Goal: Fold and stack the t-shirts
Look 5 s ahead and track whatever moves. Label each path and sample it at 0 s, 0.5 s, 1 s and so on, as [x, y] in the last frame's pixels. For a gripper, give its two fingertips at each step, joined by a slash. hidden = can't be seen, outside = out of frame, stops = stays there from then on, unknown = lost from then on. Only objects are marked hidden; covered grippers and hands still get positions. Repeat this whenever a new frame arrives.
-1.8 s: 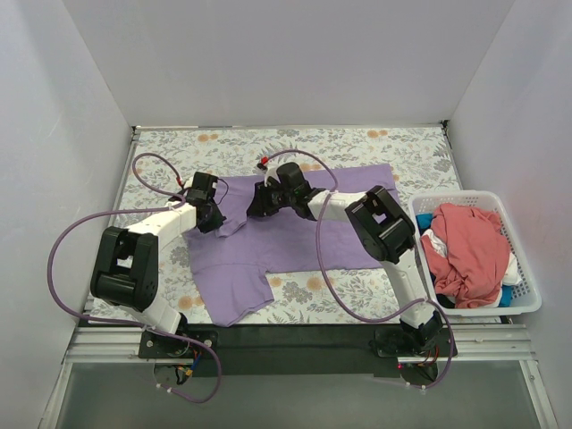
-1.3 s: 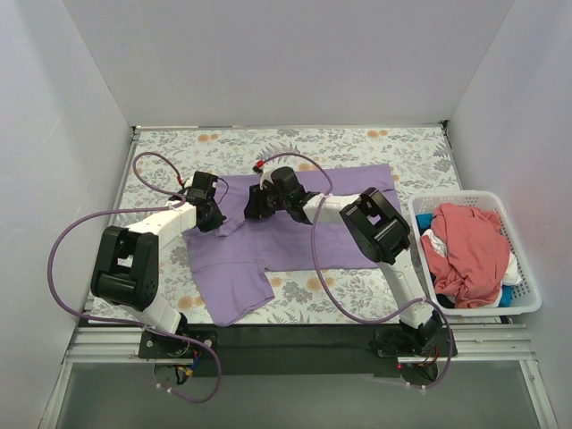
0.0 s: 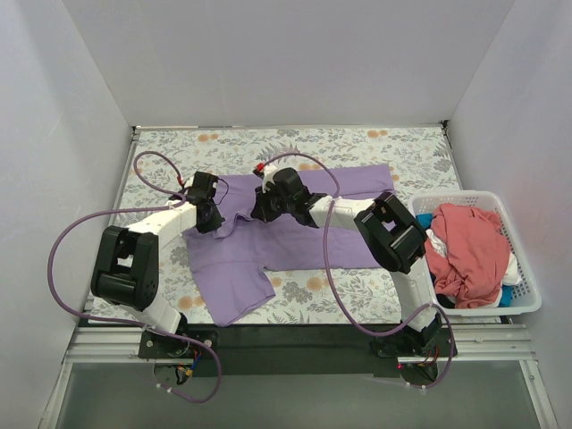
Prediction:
robot's left gripper: [213, 228]/[215, 227] [213, 228]/[215, 227] [206, 239]/[221, 231] [209, 242]/[217, 237] [206, 246]/[212, 243] [194, 210]/[210, 198] [193, 198]/[202, 190] [189, 197]/[191, 195] [177, 201]/[188, 189] [196, 179]/[202, 174] [199, 178]/[205, 173]
robot's right gripper: [252, 215]/[252, 215] [262, 220]/[262, 220] [266, 224]/[266, 224] [268, 224]/[268, 224] [270, 223]/[270, 223] [307, 188]/[317, 186] [356, 170]/[366, 171] [366, 175]/[375, 177] [368, 174]/[376, 177] [366, 164]/[375, 166] [366, 167]/[374, 171]

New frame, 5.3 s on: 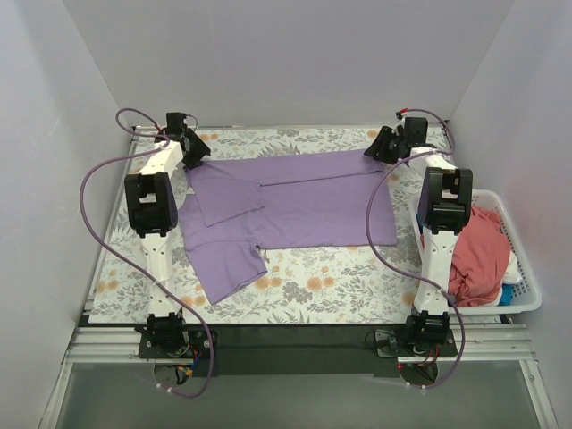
robot's left gripper: [199, 164]/[208, 156] [179, 180]/[197, 160] [178, 239]/[193, 223] [179, 252]/[191, 241] [184, 247]/[187, 244] [179, 247]/[180, 246] [173, 246]/[174, 245] [173, 246]/[174, 245] [173, 246]/[174, 245] [171, 244]/[172, 243] [172, 228]/[173, 226]
robot's right gripper: [366, 153]/[375, 157] [369, 144]/[385, 147] [327, 226]/[345, 222] [337, 247]/[355, 242] [342, 247]/[360, 242] [364, 243]/[380, 241] [379, 244]/[393, 245] [379, 243]/[393, 244] [382, 242]/[389, 243] [388, 242]/[388, 242] [387, 214]/[387, 214]

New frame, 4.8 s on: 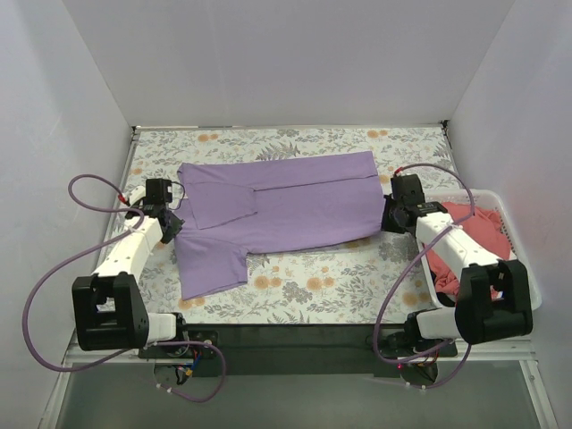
purple t-shirt: [272, 212] [273, 202] [274, 197] stops
robot's left gripper: [171, 235]/[173, 234] [174, 220]/[175, 218] [176, 210]/[177, 208] [176, 206]/[178, 205] [176, 203]/[177, 202] [178, 199]/[180, 198] [167, 205]/[185, 184] [180, 250]/[199, 230] [196, 251]/[203, 245] [200, 241]/[201, 239] [201, 240]/[203, 239]
robot's right gripper: [387, 227]/[387, 227] [387, 204]/[387, 204] [383, 192]/[383, 192] [384, 188]/[384, 188] [381, 189]/[381, 189] [381, 187]/[381, 187] [373, 184]/[385, 186] [326, 223]/[335, 223] [278, 237]/[286, 235] [252, 236]/[260, 235] [243, 233]/[249, 234]

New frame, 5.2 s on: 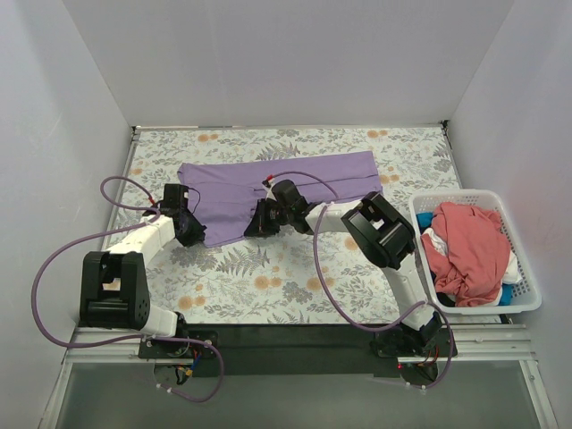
robot's left gripper: [201, 239]/[203, 238] [200, 206]/[201, 205] [207, 177]/[208, 176] [211, 162]/[212, 161] [215, 157]/[216, 156] [217, 155]/[218, 154] [213, 170]/[214, 169] [205, 188]/[211, 181] [171, 196]/[185, 178] [174, 218]/[187, 200] [177, 221]/[179, 218]
robot's right gripper: [245, 234]/[246, 234] [246, 225]/[246, 225] [250, 181]/[250, 181] [254, 179]/[254, 179] [256, 173]/[256, 173] [259, 178]/[259, 178] [259, 177]/[259, 177] [259, 183]/[263, 184] [301, 184]/[312, 184] [357, 199]/[368, 202] [367, 206]/[377, 210]

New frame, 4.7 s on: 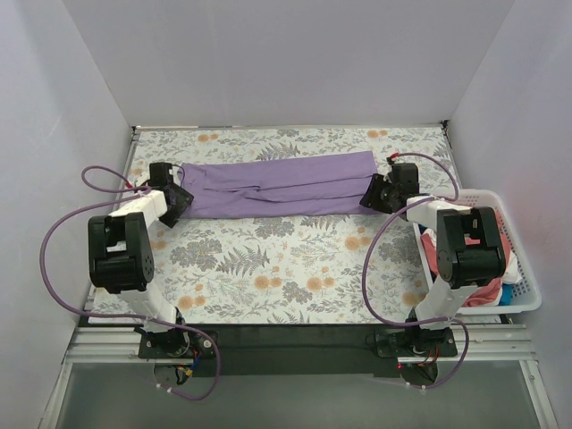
purple t-shirt: [280, 187] [276, 195] [271, 201] stops
robot's left gripper: [176, 220]/[187, 204] [167, 234]/[168, 232] [156, 237]/[160, 219] [204, 209]/[213, 200] [258, 223]/[264, 220] [259, 228]/[265, 226] [258, 232]/[264, 230] [257, 235]/[263, 233] [257, 235]/[263, 233] [257, 235]/[263, 233] [234, 222]/[251, 212]
robot's right gripper: [362, 202]/[372, 205] [367, 209]/[376, 213] [357, 213]/[367, 216] [298, 210]/[303, 209] [285, 217]/[286, 216] [283, 212]/[285, 212] [288, 193]/[290, 192] [273, 216]/[276, 214] [267, 223]/[269, 221] [274, 199]/[276, 198] [317, 193]/[324, 191]

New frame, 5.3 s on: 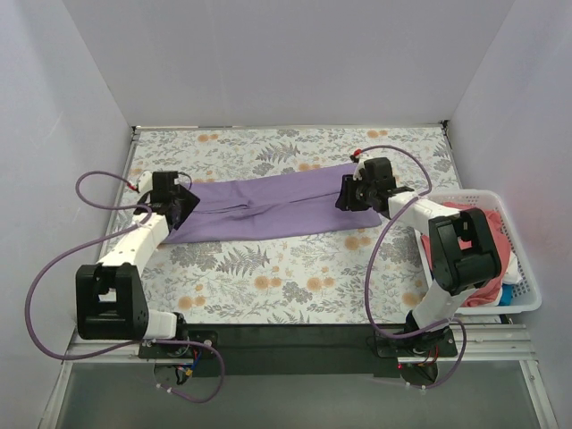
purple t-shirt: [271, 206] [271, 209] [272, 211] [273, 212] [273, 213] [274, 214] [275, 215] [274, 222] [272, 230] [269, 234] [257, 227]
robot's left gripper: [184, 216]/[195, 201] [163, 241]/[169, 228] [172, 213]/[181, 198] [195, 205]/[201, 196] [192, 200]/[199, 188] [188, 193]/[201, 176] [210, 215]/[225, 204] [218, 185]/[234, 176] [227, 180]/[244, 171] [242, 182]/[256, 176] [254, 173]/[270, 166]
robot's right gripper: [336, 205]/[344, 204] [349, 222]/[357, 224] [349, 231]/[358, 232] [343, 229]/[352, 230] [345, 238]/[354, 239] [328, 235]/[339, 232] [322, 239]/[333, 235] [285, 309]/[292, 299] [303, 258]/[312, 250] [312, 273]/[320, 267] [268, 299]/[275, 291]

